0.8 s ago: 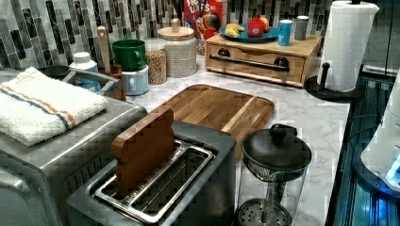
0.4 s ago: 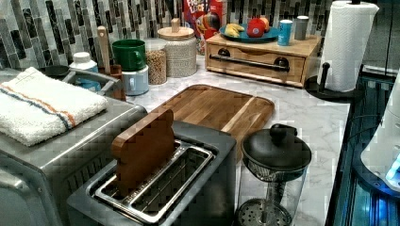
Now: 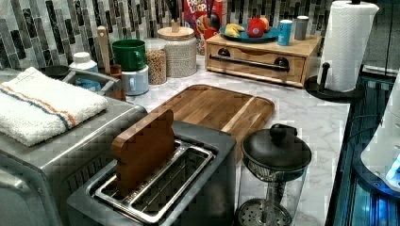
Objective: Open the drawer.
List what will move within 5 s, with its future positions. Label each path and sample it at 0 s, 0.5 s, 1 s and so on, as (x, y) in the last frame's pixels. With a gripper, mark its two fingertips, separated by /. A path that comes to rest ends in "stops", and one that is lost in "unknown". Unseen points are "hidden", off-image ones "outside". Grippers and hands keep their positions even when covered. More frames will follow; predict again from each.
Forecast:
wooden drawer with black handle: (261, 60) (261, 60) (261, 60) (261, 60) (261, 60) (261, 60) (261, 60) (261, 60) (261, 60) (258, 62) (252, 67)
black robot gripper: (176, 21)/(209, 15) (194, 34)/(218, 28) (211, 42)/(224, 33) (226, 42)/(237, 33) (226, 46)/(237, 36) (226, 59)/(236, 47) (231, 66)/(241, 54) (235, 74)/(245, 61) (235, 77)/(246, 63) (230, 80)/(242, 66) (220, 84)/(232, 72)

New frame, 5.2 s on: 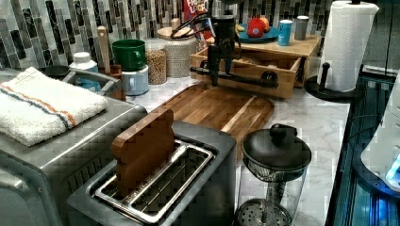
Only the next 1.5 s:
wooden drawer with black handle: (249, 70) (243, 75) stops
black robot gripper: (214, 87)/(227, 75) (204, 93)/(219, 81) (200, 96)/(217, 83) (198, 94)/(217, 83)

